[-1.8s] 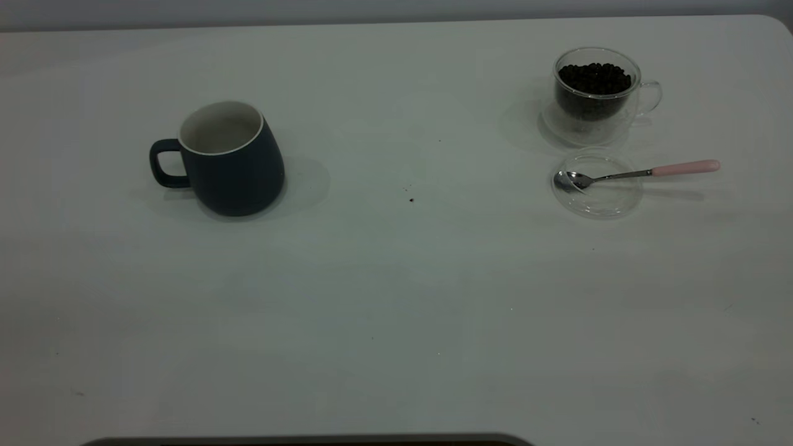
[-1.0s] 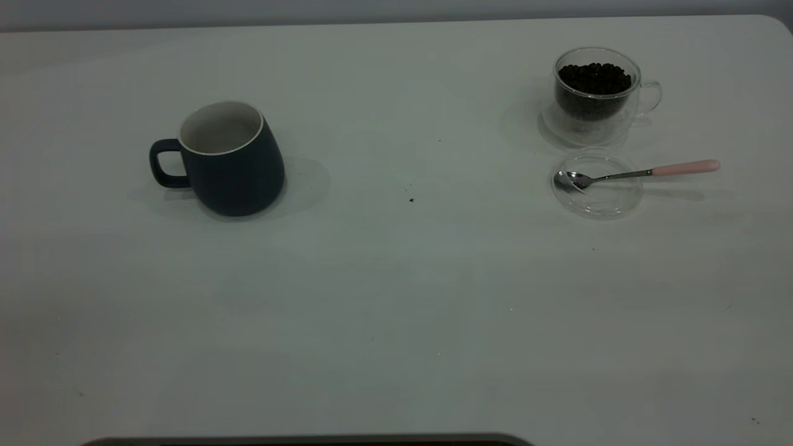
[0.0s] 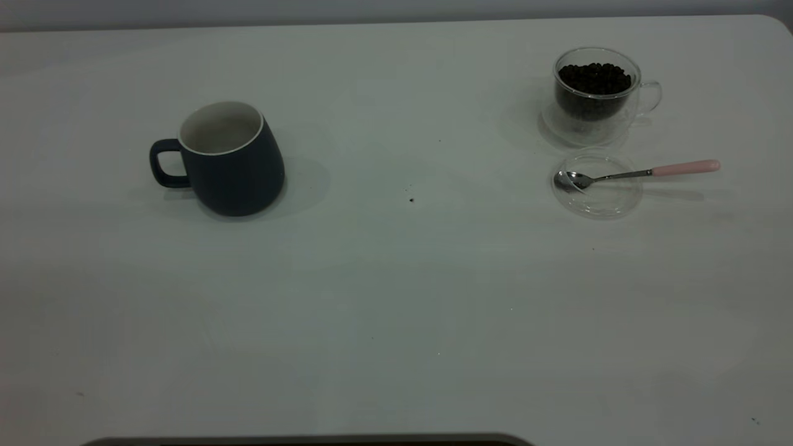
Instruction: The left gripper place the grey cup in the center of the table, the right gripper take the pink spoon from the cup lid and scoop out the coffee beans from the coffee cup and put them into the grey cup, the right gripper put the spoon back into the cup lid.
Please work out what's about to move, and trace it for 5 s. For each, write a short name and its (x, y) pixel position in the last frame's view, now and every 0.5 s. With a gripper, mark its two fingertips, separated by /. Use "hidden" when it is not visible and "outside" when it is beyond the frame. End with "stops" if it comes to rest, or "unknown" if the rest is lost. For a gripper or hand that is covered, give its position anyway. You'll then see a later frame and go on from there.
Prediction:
dark grey mug: (224, 159) (224, 159) (224, 159) (224, 159) (224, 159) (261, 149) (320, 139) (375, 131) stops
robot's left gripper: outside outside outside/(23, 69) (74, 118)/(90, 155) (135, 134)/(140, 173) (198, 137)/(200, 173) (304, 124)/(307, 161) (319, 120)/(324, 155) outside outside outside

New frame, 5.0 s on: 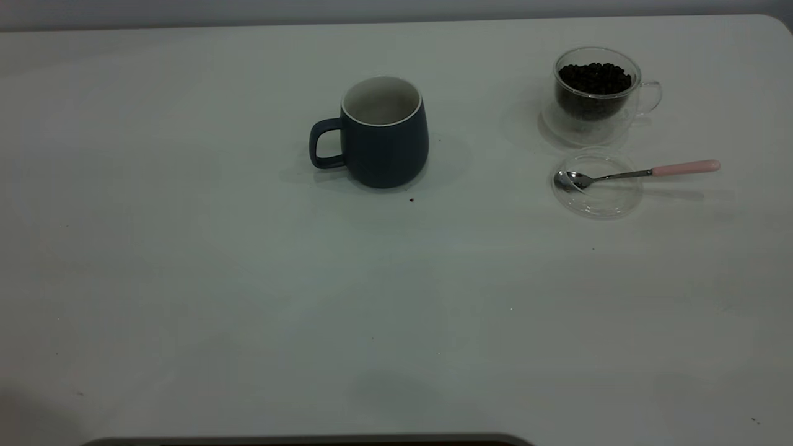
robot's right gripper: outside outside outside outside outside outside outside (778, 52)/outside (733, 122)/(774, 143) (715, 139)/(737, 170) (690, 156)/(708, 188)

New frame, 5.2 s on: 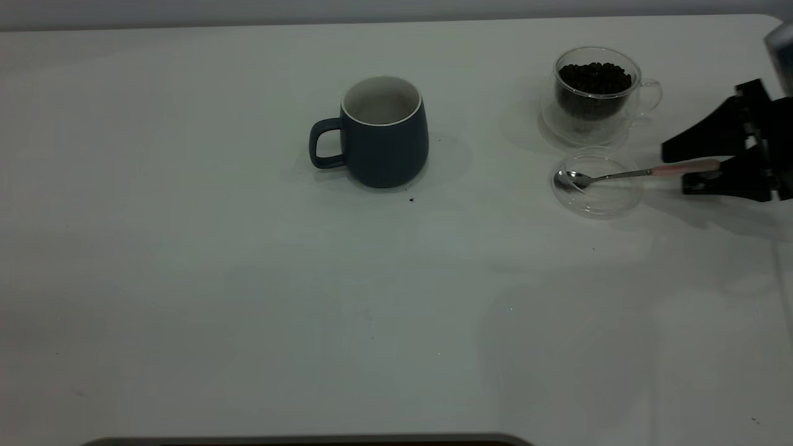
pink-handled spoon: (636, 175) (631, 175) (621, 166) (639, 113) (653, 50) (658, 53) (657, 61) (665, 67) (653, 68) (667, 59) (669, 44)
spoonful of coffee beans: (596, 82) (596, 82) (596, 82) (596, 82) (596, 82) (596, 82) (596, 82) (596, 82) (596, 82) (602, 73) (603, 54)
robot's right gripper: (667, 159)/(685, 189) (652, 160)/(669, 189) (655, 169)/(658, 174) (695, 123)/(698, 128) outside/(709, 4) (693, 55)/(697, 59) (687, 55)/(690, 60) (703, 61)/(706, 67) (688, 66)/(690, 73) (715, 59)/(717, 66) (714, 44)/(715, 52)

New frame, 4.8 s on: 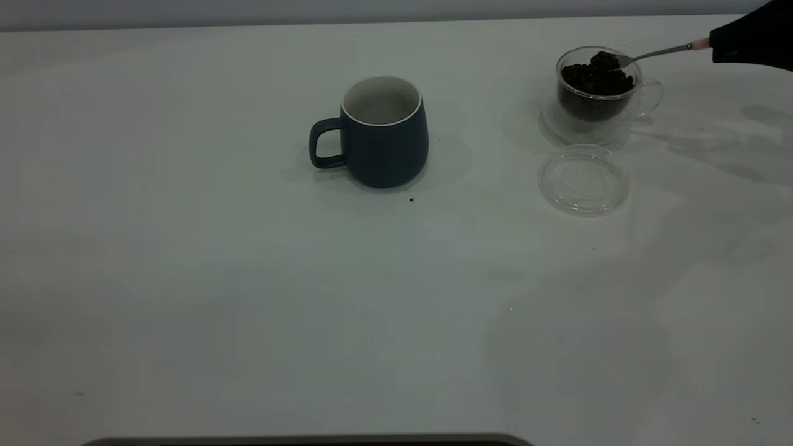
pink-handled spoon: (670, 51) (655, 32) (557, 31) (466, 34) (438, 59) (473, 46) (534, 54) (617, 117) (635, 150) (625, 163) (621, 171)
spoonful of coffee beans: (605, 61) (588, 43) (491, 46) (403, 55) (378, 96) hidden hidden hidden hidden hidden hidden
robot's right gripper: (714, 48)/(716, 56) (702, 23)/(704, 32) (591, 16)/(593, 24) (505, 27)/(508, 35) (479, 54)/(483, 58) (472, 20)/(476, 20) (644, 32)/(648, 35) (693, 110)/(697, 114) (674, 155)/(678, 159) (657, 172)/(662, 177) (655, 180)/(676, 197)

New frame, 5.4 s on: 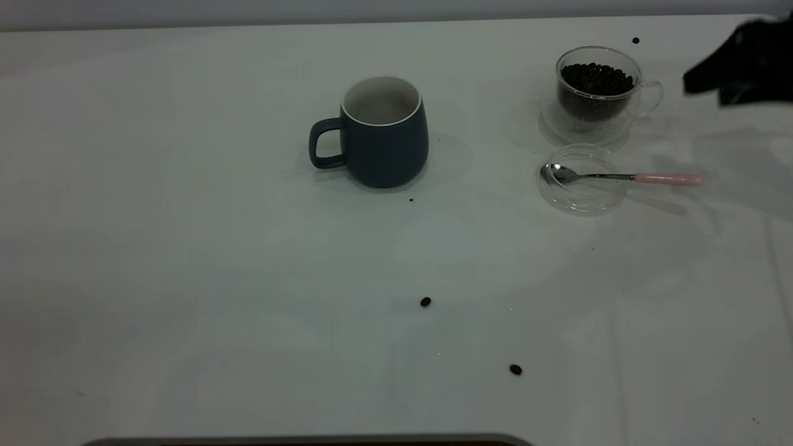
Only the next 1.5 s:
robot's right gripper: (684, 87)/(716, 99) outside outside outside

